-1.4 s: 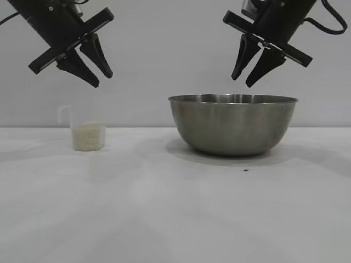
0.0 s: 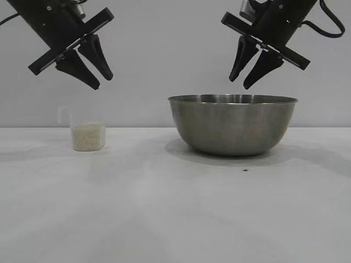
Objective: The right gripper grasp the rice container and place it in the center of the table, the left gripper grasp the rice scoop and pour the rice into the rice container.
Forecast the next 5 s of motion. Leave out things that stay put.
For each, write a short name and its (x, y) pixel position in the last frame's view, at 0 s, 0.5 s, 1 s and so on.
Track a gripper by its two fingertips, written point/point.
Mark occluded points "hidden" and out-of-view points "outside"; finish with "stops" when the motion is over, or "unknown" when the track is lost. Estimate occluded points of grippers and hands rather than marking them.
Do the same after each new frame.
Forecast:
stainless steel bowl: (233, 124) (233, 124) (233, 124) (233, 124) (231, 124) (229, 123) (227, 122) (221, 122) (217, 114) (214, 99) (199, 89)
left gripper: (97, 89)/(110, 79) (65, 75)/(76, 69) (33, 61)/(42, 59) (1, 48)/(8, 48) outside outside outside outside outside outside outside
right gripper: (231, 81)/(246, 89) (248, 85)/(265, 91) (265, 89)/(284, 93) (282, 94)/(303, 95) (281, 102)/(297, 104) (279, 111)/(290, 113) (278, 119)/(284, 122) (273, 111)/(279, 111) (270, 94)/(276, 94) (269, 72)/(276, 72) (259, 67)/(266, 70)

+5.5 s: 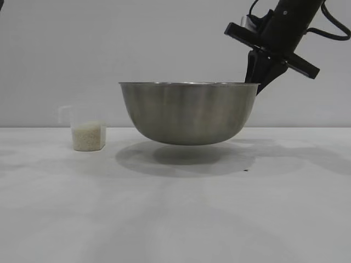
stainless steel bowl: (189, 112) (189, 126) (189, 129) (187, 129) stops
right gripper: (246, 92)/(252, 97) (244, 105)/(251, 111) (241, 106)/(251, 113) (234, 100)/(254, 110) (253, 85)/(278, 92) (302, 84)/(328, 83) (345, 84)/(349, 82) (340, 67)/(350, 66) outside outside outside

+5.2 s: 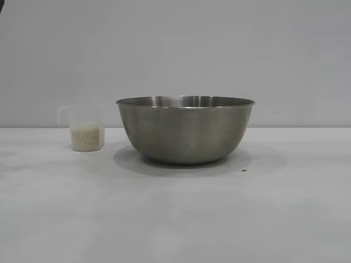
left gripper: outside outside outside outside outside outside (0, 45)/(0, 47) (1, 37)/(13, 41) (14, 35)/(31, 34) (30, 36)/(46, 35) (30, 48)/(46, 47)

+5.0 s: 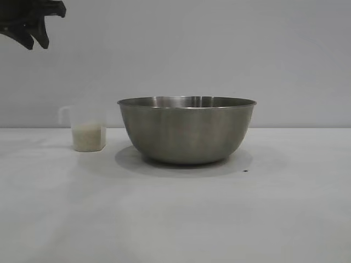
left gripper: (30, 49)/(46, 48) (42, 56)/(56, 54) (33, 69)/(48, 66) (24, 82)/(40, 78) (20, 91)/(35, 87) (22, 98)/(36, 93) (33, 107)/(43, 102) (44, 116)/(50, 111) (54, 123)/(58, 119) (63, 125)/(64, 120) (67, 124)/(68, 115)

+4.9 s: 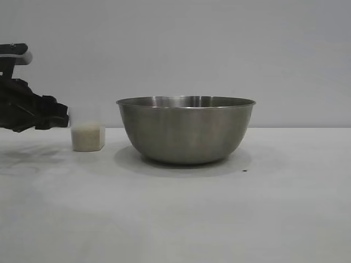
clear plastic scoop with rice: (86, 129) (86, 129) (86, 129) (87, 129) (88, 128) (89, 128) (92, 128) (92, 128) (92, 128) (95, 128) (95, 128)
left gripper: (66, 123)/(67, 115) (70, 127)/(70, 117) (70, 127)/(74, 116) (70, 122)/(75, 112) (71, 117)/(77, 108) (71, 115)/(77, 106) (73, 118)/(77, 109) (75, 119)/(76, 112) (81, 117)/(75, 110) (84, 115)/(78, 108) (85, 117)/(78, 109)

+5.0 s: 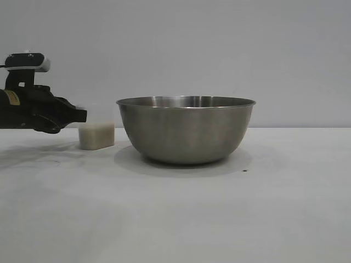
clear plastic scoop with rice: (95, 128) (98, 128) (89, 111) (90, 81) (118, 63) (166, 59) (174, 76) (174, 80) (176, 73) (176, 68) (173, 66)
left gripper: (86, 117)/(78, 110) (87, 116)/(80, 109) (76, 98)/(76, 92) (74, 70)/(78, 60) (101, 51)/(107, 41) (150, 47)/(157, 37) (162, 66)/(167, 53) (160, 72)/(167, 55) (159, 70)/(172, 45) (154, 70)/(175, 39) (147, 73)/(176, 37)

